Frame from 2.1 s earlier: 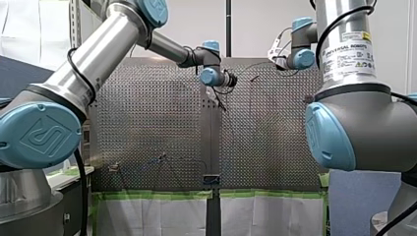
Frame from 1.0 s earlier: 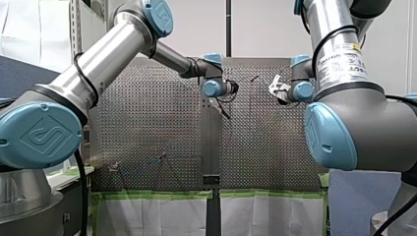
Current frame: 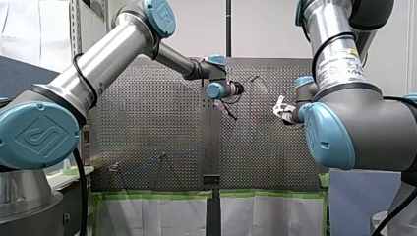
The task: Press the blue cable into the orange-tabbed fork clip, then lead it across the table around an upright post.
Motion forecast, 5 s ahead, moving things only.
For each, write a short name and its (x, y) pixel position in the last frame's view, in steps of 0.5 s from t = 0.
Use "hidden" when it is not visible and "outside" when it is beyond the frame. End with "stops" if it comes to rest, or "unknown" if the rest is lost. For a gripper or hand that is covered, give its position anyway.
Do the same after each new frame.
robot's left gripper: (241, 88) (241, 89) (242, 103) (238, 106) (236, 103) (231, 108) (230, 103) (225, 99) stops
robot's right gripper: (286, 119) (287, 128) (289, 138) (297, 148) (298, 153) (298, 153) (298, 154) (300, 164) (304, 170) (309, 173) (311, 179)

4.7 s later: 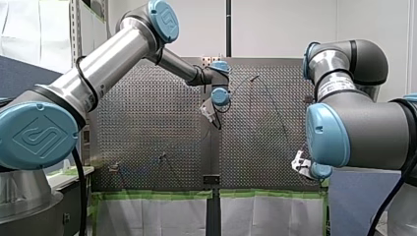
robot's left gripper: (224, 99) (225, 100) (229, 102) (229, 109) (223, 104) (224, 99) (229, 97) (226, 92) (234, 76) (244, 68) (249, 74)
robot's right gripper: (311, 173) (311, 183) (311, 191) stops

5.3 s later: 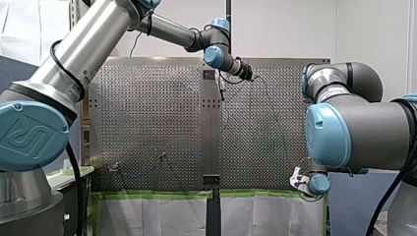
robot's left gripper: (251, 75) (251, 75) (246, 68) (239, 65) (239, 66) (234, 68) (232, 69) (232, 70) (237, 70) (253, 79) (250, 92)

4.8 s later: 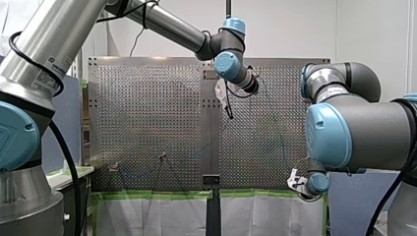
robot's left gripper: (254, 87) (241, 100) (233, 111) (220, 123) (204, 133) (195, 141) (185, 148) (182, 151) stops

